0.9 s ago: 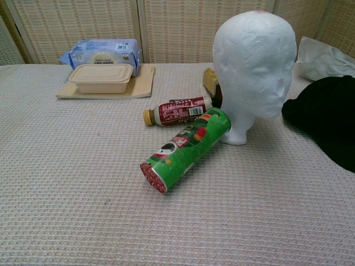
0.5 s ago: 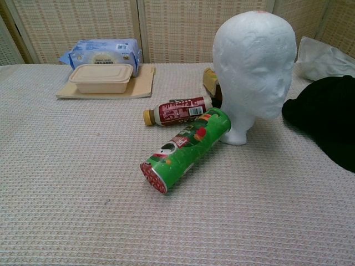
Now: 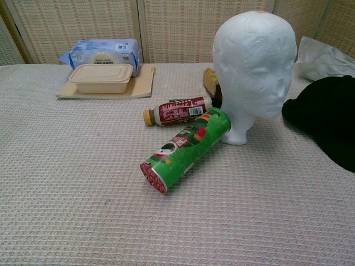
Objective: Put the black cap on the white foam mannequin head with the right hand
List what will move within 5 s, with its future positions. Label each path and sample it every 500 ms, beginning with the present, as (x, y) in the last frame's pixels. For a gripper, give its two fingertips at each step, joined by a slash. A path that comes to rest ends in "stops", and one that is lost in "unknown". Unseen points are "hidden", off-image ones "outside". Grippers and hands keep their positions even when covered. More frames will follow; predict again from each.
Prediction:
black baseball cap: (335, 116) (335, 116) (335, 116) (335, 116) (334, 112) (332, 100) (331, 89) (331, 85) (329, 83) (326, 84) (332, 76)

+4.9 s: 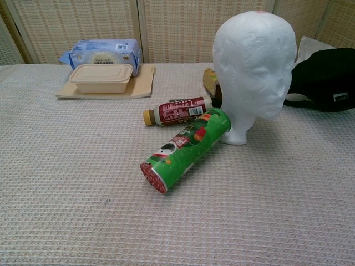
black baseball cap: (331, 78) (336, 66) (319, 23) (268, 4) (251, 5) (257, 10) (260, 30) (264, 48) (266, 51) stops
right gripper: outside outside outside outside outside outside (322, 21)/(329, 27) (328, 39)/(333, 45) outside outside outside

